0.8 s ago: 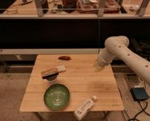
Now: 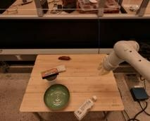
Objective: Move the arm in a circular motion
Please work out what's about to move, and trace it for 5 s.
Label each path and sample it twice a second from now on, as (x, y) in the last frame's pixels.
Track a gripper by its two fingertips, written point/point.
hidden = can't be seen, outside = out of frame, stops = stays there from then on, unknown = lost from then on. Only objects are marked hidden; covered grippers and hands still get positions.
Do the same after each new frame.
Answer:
robot's right gripper: (99, 76)/(97, 67) (99, 76)/(97, 67) (98, 78)/(95, 69) (95, 85)/(90, 69) (95, 86)/(90, 68) (90, 84)/(86, 73) (81, 85)/(78, 78) (76, 82)/(72, 76) (78, 81)/(74, 75) (77, 78)/(72, 72) (79, 74)/(75, 69)

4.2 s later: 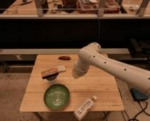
robot's right gripper: (76, 80)/(72, 74) (77, 77)/(73, 71) (80, 73)/(76, 67) (91, 72)/(86, 67) (92, 73)/(87, 68) (93, 76)/(87, 71) (93, 77)/(87, 72) (90, 79)/(84, 75) (87, 82)/(80, 78) (84, 82)/(77, 80) (81, 83)/(74, 82)

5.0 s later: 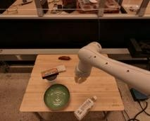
robot's right gripper: (81, 83)/(74, 82) (79, 80)/(72, 79) (85, 76)/(78, 75) (89, 72)/(82, 71) (96, 77)/(89, 75) (104, 78)/(97, 77) (98, 82)/(91, 82) (95, 84)/(88, 84) (83, 85)/(77, 86) (81, 80)/(75, 82) (82, 80)/(75, 82)

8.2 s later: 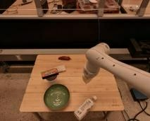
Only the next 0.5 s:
robot's right gripper: (87, 82)/(86, 83) (98, 84)/(97, 84)

